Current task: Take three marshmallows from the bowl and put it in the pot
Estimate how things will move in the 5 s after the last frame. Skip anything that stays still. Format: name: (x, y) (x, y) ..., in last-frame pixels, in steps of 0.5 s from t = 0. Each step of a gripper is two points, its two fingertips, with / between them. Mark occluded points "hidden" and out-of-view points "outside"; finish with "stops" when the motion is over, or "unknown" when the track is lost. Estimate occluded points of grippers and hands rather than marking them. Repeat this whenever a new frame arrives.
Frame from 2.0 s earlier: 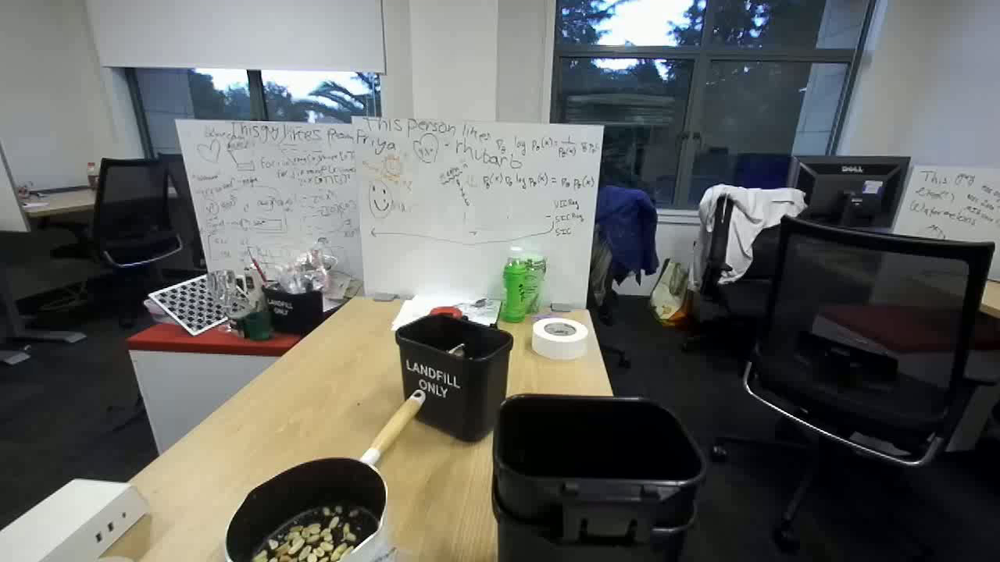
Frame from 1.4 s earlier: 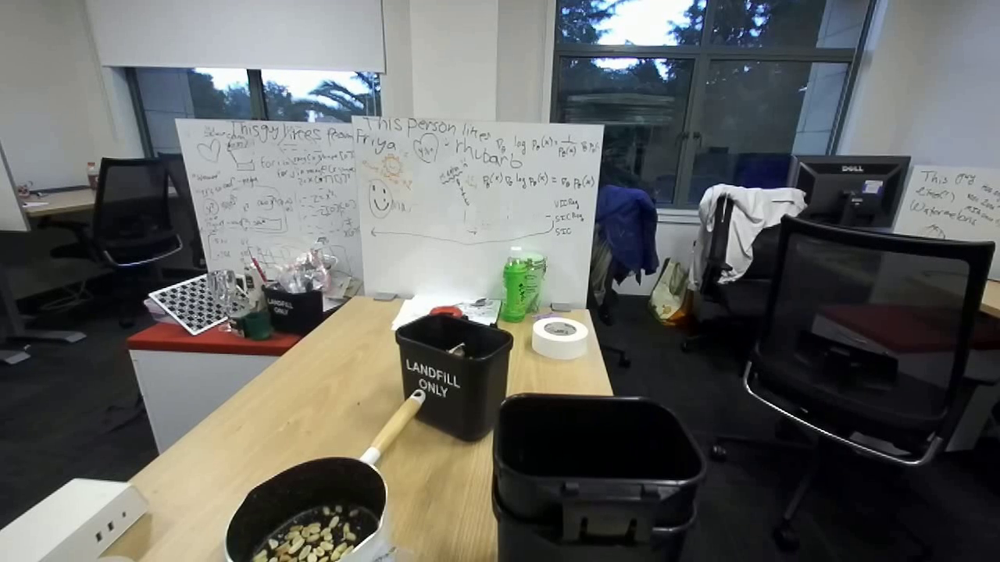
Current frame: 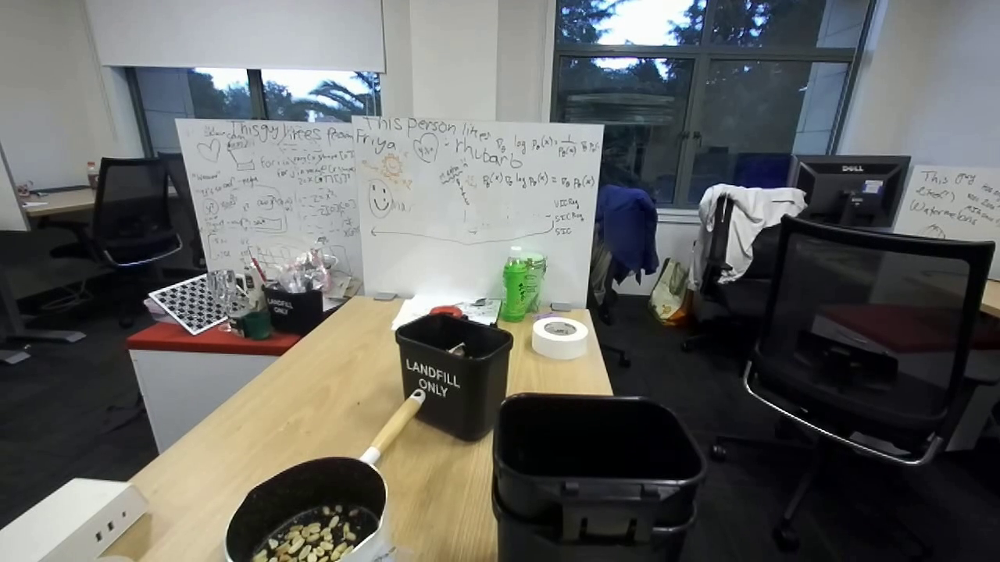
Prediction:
gripper: outside outside outside outside/(61, 543) outside/(83, 543) outside/(81, 550) outside outside outside outside outside

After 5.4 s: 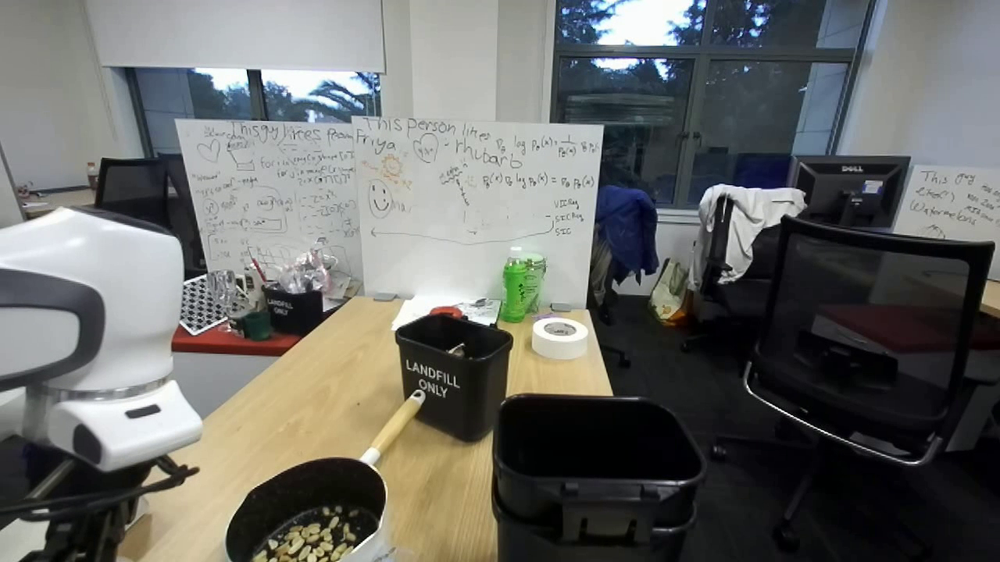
white marshmallow: hidden hidden hidden hidden hidden hidden hidden hidden (148, 504) (169, 493) (191, 481)
white marshmallow: hidden hidden hidden hidden hidden hidden hidden hidden (103, 535) (127, 522) (151, 509)
gripper: outside outside outside outside outside outside outside (98, 554)/(116, 528) (153, 506)/(169, 482) (182, 491)/(201, 467) (184, 490)/(203, 466)

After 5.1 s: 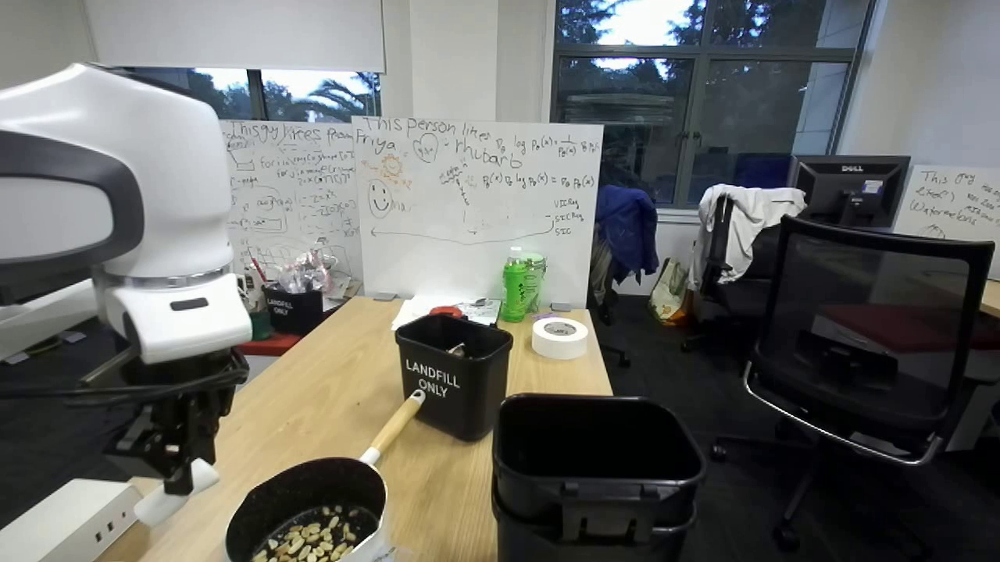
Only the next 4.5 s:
white marshmallow: (197, 478) (221, 463) (304, 450) (334, 502) (336, 511) (355, 506) stops
white marshmallow: (158, 506) (184, 487) (275, 470) (308, 522) (308, 535) (334, 553) stops
gripper: (184, 490)/(203, 466) (207, 472)/(226, 449) (302, 456)/(320, 436) (322, 513)/(342, 492) (319, 524)/(338, 503) (302, 531)/(342, 489) (286, 511)/(344, 453) (228, 522)/(296, 461) (198, 535)/(272, 470) (198, 535)/(272, 470)

